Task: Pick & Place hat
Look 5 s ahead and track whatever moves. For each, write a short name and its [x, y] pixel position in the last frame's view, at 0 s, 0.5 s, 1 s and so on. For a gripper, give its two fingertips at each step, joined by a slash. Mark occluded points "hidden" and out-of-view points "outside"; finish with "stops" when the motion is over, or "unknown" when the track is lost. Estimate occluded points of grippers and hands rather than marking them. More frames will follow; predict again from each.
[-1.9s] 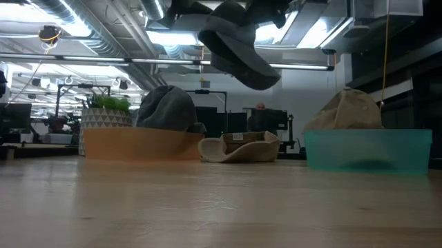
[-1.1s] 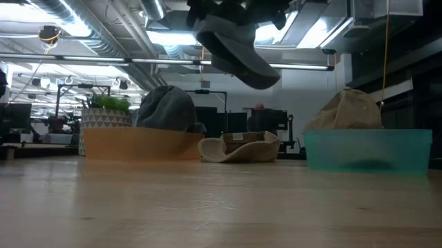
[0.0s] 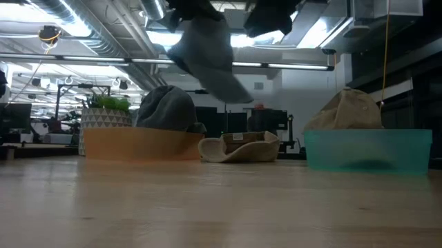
gray baseball cap: [208, 56] [165, 52] [151, 54] [144, 70] [139, 85] [146, 90] [152, 96] [157, 106] [160, 111] [166, 109] [165, 110]
robot's left gripper: [219, 22]/[219, 20] [174, 12]/[173, 11] [158, 11]/[157, 11] [141, 34]/[140, 35] [144, 47]/[143, 48] [154, 48]/[153, 49] [147, 59]/[146, 59] [152, 78]/[150, 78] [155, 89]/[153, 89] [174, 76]/[171, 79] [163, 75]/[162, 82]
robot's right gripper: [246, 28]/[249, 36] [252, 34]/[255, 43] [252, 35]/[256, 43] [254, 41]/[260, 46] [254, 42]/[260, 46] [253, 41]/[261, 47] [254, 42]/[261, 47] [253, 42]/[261, 48] [247, 53]/[257, 61] stops

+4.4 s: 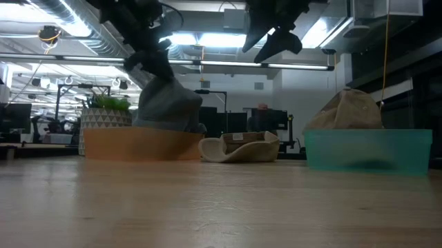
beige baseball cap: [240, 147] [240, 147] [240, 147] [240, 147] [240, 147] [240, 147] [239, 147] [235, 147] [233, 134] [238, 105] [233, 59]
robot's left gripper: [173, 77]/[170, 80] [166, 76]/[164, 82] [167, 73]/[169, 77] [173, 23]/[175, 20] [169, 22]/[170, 15] [170, 23]/[170, 15] [171, 21]/[171, 12] [171, 21]/[171, 12] [171, 22]/[170, 13] [168, 27]/[167, 21] [169, 18]/[168, 12]
robot's right gripper: [245, 52]/[255, 62] [244, 51]/[255, 62] [245, 52]/[256, 63] [242, 58]/[250, 67] [221, 105]/[242, 116] [223, 143]/[245, 150] [233, 142]/[252, 148] [248, 146]/[253, 147] [251, 141]/[252, 141] [262, 91]/[262, 90] [258, 33]/[259, 33]

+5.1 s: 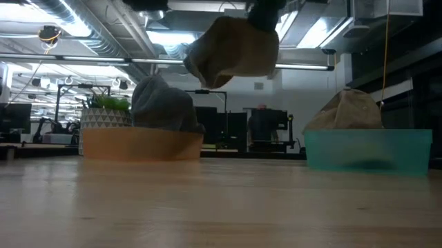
beige baseball cap: [231, 50] [220, 34] [208, 18] [202, 12] [199, 12] [186, 8] [184, 5] [184, 4] [186, 7] [186, 2] [155, 19]
robot's left gripper: [169, 10]/[168, 4] [175, 10]/outside [205, 8]/outside outside outside outside outside outside outside outside outside
robot's right gripper: [258, 28]/[258, 27] [249, 6]/[250, 5] outside outside outside outside outside outside outside outside outside

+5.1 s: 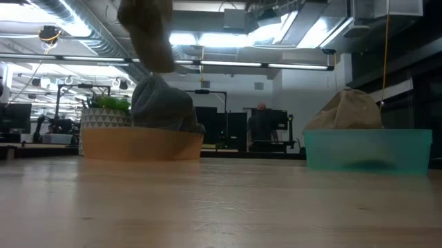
beige baseball cap: [147, 24] [184, 7] [164, 8] [166, 8] [174, 17] [183, 24] [191, 32] [200, 40] [188, 37] [172, 34] [168, 25]
robot's left gripper: outside outside outside outside outside outside outside [195, 8]/outside [198, 3]/outside outside outside
robot's right gripper: outside outside outside outside outside outside [204, 3]/[204, 4] [206, 11]/[206, 12] [204, 10]/[205, 10] outside/[202, 8] outside/[205, 12]

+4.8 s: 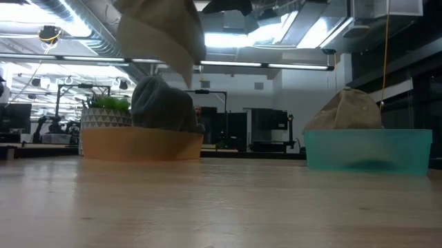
beige baseball cap: [162, 32] [177, 14] [188, 0] [160, 1] [165, 9] [171, 27] [173, 31] [176, 35] [189, 39] [241, 42] [292, 46]
robot's left gripper: outside outside outside outside outside outside outside outside [191, 8]/[191, 6] [190, 14]/[189, 0] [186, 17]/[185, 0]
robot's right gripper: outside/[205, 12] outside/[201, 6] outside outside outside outside [206, 1]/[218, 18] [190, 4]/[203, 21] [195, 9]/[196, 11] [218, 4]/[219, 4] [284, 12]/[284, 12]

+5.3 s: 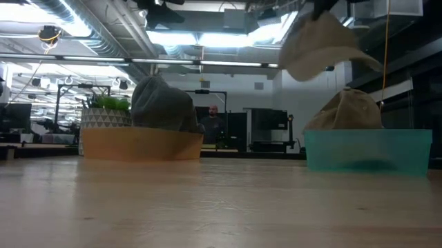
beige baseball cap: [323, 48] [341, 83] [350, 116] [347, 122] [341, 122] [339, 116] [342, 115] [343, 119] stops
robot's left gripper: [184, 20]/[183, 4] [183, 21]/[183, 5] [183, 22]/[183, 5] [184, 21]/[183, 5] [184, 20]/[184, 4] [184, 20]/[184, 4] [185, 19]/[185, 2] [188, 13]/outside [191, 6]/outside [195, 5]/outside [191, 29]/[187, 2]
robot's right gripper: [316, 21]/[317, 21] [335, 52]/[336, 52] [341, 85]/[342, 85] [341, 103]/[344, 104] [330, 100]/[335, 102] [311, 76]/[332, 91] outside/[296, 19] outside outside/[345, 7] [362, 30]/[344, 50] [353, 64]/[340, 80]

